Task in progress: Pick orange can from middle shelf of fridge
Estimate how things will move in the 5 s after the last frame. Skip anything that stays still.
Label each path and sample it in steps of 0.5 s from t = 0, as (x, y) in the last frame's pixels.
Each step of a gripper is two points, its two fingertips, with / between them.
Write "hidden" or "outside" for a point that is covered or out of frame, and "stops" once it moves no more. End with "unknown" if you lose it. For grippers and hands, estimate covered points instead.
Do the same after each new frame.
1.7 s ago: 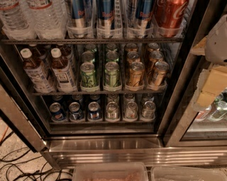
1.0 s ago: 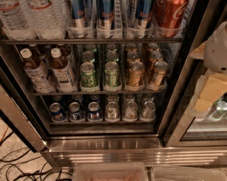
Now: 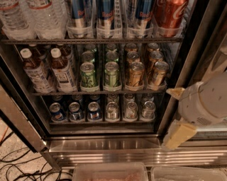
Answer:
robot gripper: (167, 91)/(165, 148) (160, 103)/(154, 159) (155, 107)/(144, 161) (152, 106)/(136, 158) (153, 105)/(132, 156) (159, 99)/(126, 144) (157, 94)/(121, 134) (153, 92)/(116, 127) (153, 93)/(117, 127) (156, 95)/(119, 126) (162, 93)/(123, 122)

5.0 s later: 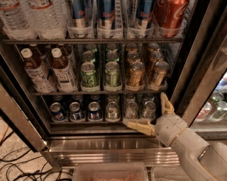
robot gripper: (162, 93)/(123, 122) (162, 90)/(124, 115) (162, 89)/(124, 113) (154, 90)/(128, 106) (150, 91)/(130, 102) (149, 91)/(131, 102) (151, 90)/(130, 103) (149, 87)/(128, 100) (151, 83)/(125, 98) (149, 79)/(124, 93) (147, 75)/(124, 88)

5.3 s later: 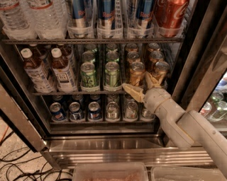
orange can: (135, 75) (135, 75) (135, 75) (135, 75) (135, 74) (136, 66) (135, 60) (133, 70) (132, 81) (132, 87) (131, 83)
robot gripper: (146, 72)/(123, 85) (146, 70)/(121, 82) (145, 70)/(122, 80) (144, 71)/(124, 77) (145, 71)/(125, 76) (147, 63)/(125, 69) (147, 57)/(124, 64) (144, 64)/(121, 76) (143, 74)/(122, 89) (142, 80)/(122, 97) (140, 75)/(119, 91)

